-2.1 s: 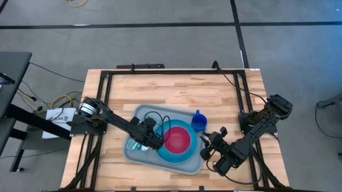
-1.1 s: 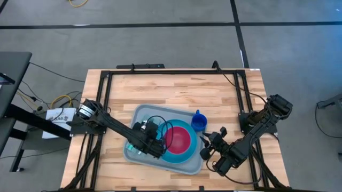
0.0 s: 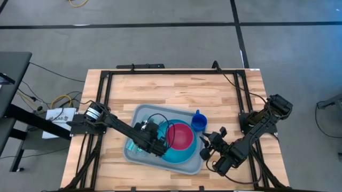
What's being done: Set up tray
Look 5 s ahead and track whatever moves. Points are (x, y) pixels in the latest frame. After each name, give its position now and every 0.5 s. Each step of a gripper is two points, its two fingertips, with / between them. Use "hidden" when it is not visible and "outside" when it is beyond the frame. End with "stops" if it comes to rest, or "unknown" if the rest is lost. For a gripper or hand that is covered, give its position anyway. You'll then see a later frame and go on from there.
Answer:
robot's left gripper: (151, 129)/(153, 130) (145, 124)/(147, 124) (146, 119)/(148, 121) (123, 114)/(123, 116) (121, 104)/(122, 105) (116, 96)/(117, 97) (115, 97)/(116, 98) (120, 107)/(120, 109) (120, 109)/(120, 111) (120, 113)/(120, 115) (113, 142)/(112, 144)
robot's right gripper: (200, 136)/(202, 134) (199, 138)/(202, 136) (208, 145)/(210, 141) (216, 136)/(217, 131) (214, 121)/(216, 117) (202, 118)/(201, 113) (213, 120)/(212, 115) (217, 119)/(216, 115) stops

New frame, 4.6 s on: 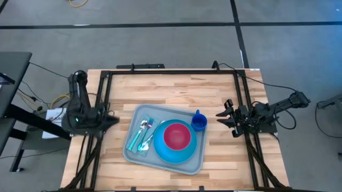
robot's left gripper: (120, 118)/(120, 120) (119, 137)/(118, 139) (123, 133)/(122, 136) (128, 126)/(127, 128) (132, 125)/(131, 127) stops

